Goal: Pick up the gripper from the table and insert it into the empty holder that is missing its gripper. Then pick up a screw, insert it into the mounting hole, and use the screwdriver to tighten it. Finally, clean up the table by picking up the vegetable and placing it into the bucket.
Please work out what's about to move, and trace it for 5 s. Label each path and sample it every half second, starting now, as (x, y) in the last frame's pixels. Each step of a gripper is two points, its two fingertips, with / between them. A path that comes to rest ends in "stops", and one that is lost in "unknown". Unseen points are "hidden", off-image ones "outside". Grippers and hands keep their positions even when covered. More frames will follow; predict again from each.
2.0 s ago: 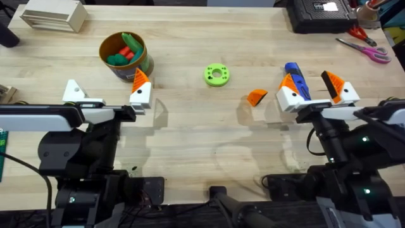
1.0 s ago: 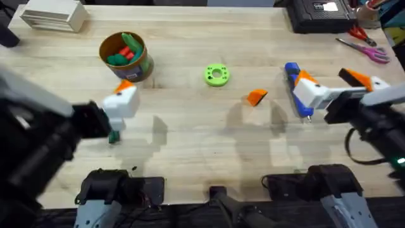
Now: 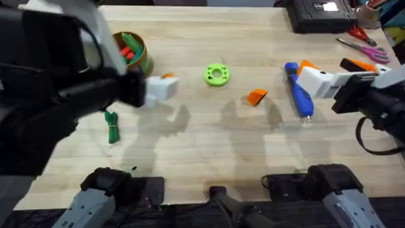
orange gripper finger piece: (256, 97) (256, 97) (256, 97) (256, 97) (256, 97) (256, 97) (256, 97) (256, 97) (257, 97) (257, 97) (278, 74)
left gripper: (109, 60)/(173, 74) (149, 16)/(217, 54) (148, 30)/(218, 73) (150, 58)/(214, 97) (154, 79)/(209, 111) (156, 83)/(209, 113) (158, 84)/(210, 114) (160, 84)/(211, 116) stops
right gripper: (304, 60)/(343, 59) (304, 60)/(343, 59) (304, 60)/(343, 59) (304, 60)/(343, 59) (304, 60)/(343, 59) (304, 60)/(343, 59) (291, 71)/(324, 66) (267, 89)/(291, 77) (254, 99)/(269, 88) (256, 99)/(264, 93) (279, 77)/(283, 71)

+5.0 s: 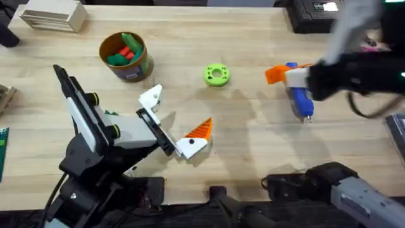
orange gripper finger piece: (278, 74) (232, 84) (194, 101) (187, 100) (182, 101) (174, 99) (166, 97) (167, 97) (172, 99) (177, 101) (177, 101)
left gripper: (161, 85)/(211, 117) (161, 85)/(211, 117) (164, 86)/(213, 122) (169, 89)/(216, 129) (169, 89)/(215, 128) (165, 88)/(213, 123) (162, 86)/(211, 119) (163, 86)/(211, 119) (177, 91)/(214, 124) (196, 98)/(216, 130) (196, 98)/(216, 130)
right gripper: (279, 77)/(283, 71) (235, 85)/(237, 82) (199, 99)/(201, 102) (192, 98)/(194, 102) (188, 99)/(189, 103) (178, 96)/(181, 101) (169, 93)/(173, 98) (165, 90)/(173, 99) (180, 73)/(189, 85) (199, 52)/(208, 67) (199, 72)/(213, 75)

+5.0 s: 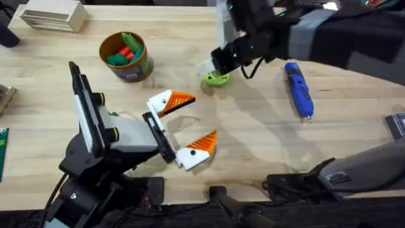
right gripper: (199, 72)/(213, 75) (205, 75)/(215, 80) (208, 76)/(213, 79) (209, 76)/(212, 79) (210, 70)/(213, 73) (209, 63)/(212, 65) (170, 98)/(173, 100) (163, 102)/(166, 104) stops

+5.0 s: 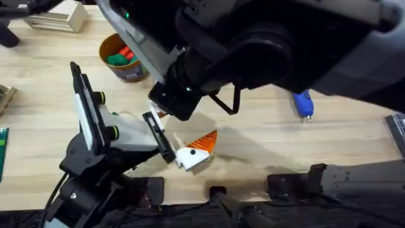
orange gripper finger piece: (177, 101) (177, 101) (177, 101) (177, 101) (177, 101) (180, 106) (185, 113) stops
small black screw: hidden hidden hidden hidden (165, 101) (167, 106) (172, 115) stops
blue electric screwdriver: (299, 91) (299, 91) (299, 91) (299, 91) (299, 91) hidden (299, 91) (299, 91) (299, 91) (300, 84) (307, 67)
left gripper: (196, 98)/(217, 130) (196, 98)/(217, 130) (196, 98)/(217, 130) (196, 98)/(217, 130) (196, 98)/(217, 130) (199, 103)/(213, 124) (202, 108)/(206, 114) stops
right gripper: (163, 99)/(166, 102) (163, 99)/(166, 102) (162, 99)/(167, 102) (161, 99)/(168, 104) (178, 106)/(192, 89) (230, 122)/(261, 96) (272, 105)/(295, 82) (283, 80)/(306, 68) (282, 82)/(300, 73) (287, 76)/(301, 68) (296, 56)/(310, 49)

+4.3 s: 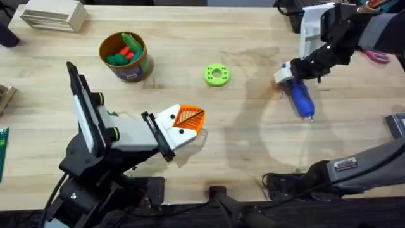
blue electric screwdriver: (298, 91) (304, 74) (310, 58) (297, 44) (206, 42) (165, 44) (158, 48) (156, 50) (175, 37) (187, 28) hidden
right gripper: (284, 84)/(297, 76) (293, 64)/(306, 57) (301, 44)/(315, 38) (288, 27)/(303, 20) (188, 19)/(207, 8) (142, 22)/(160, 7) (134, 32)/(152, 14) (132, 35)/(151, 18) (153, 23)/(170, 7) (202, 41)/(214, 27) (257, 80)/(259, 67)

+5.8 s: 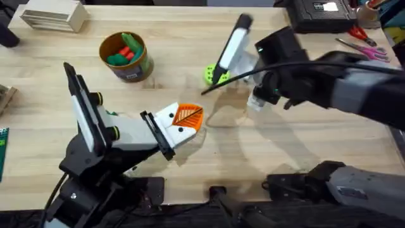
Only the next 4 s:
orange gripper finger piece: (185, 113) (171, 95) (139, 92) hidden (89, 132) (104, 134) (108, 106) (112, 78) (115, 50)
small black screw: (171, 115) (158, 96) (124, 92) hidden hidden hidden hidden hidden hidden
green toy vegetable bundle: (113, 127) (113, 127) hidden (113, 127) (113, 128) (113, 129) (117, 101) (122, 73) (126, 46)
left gripper: (202, 108)/(203, 110) (189, 89)/(214, 120) (135, 87)/(181, 102) (98, 108)/(149, 106) (98, 134)/(125, 118) (109, 136)/(116, 131) (113, 107)/(119, 103) (116, 79)/(122, 75) (119, 51)/(125, 47)
right gripper: (252, 94)/(263, 61) (243, 78)/(277, 47) (242, 82)/(274, 53) (243, 86)/(274, 57) stops

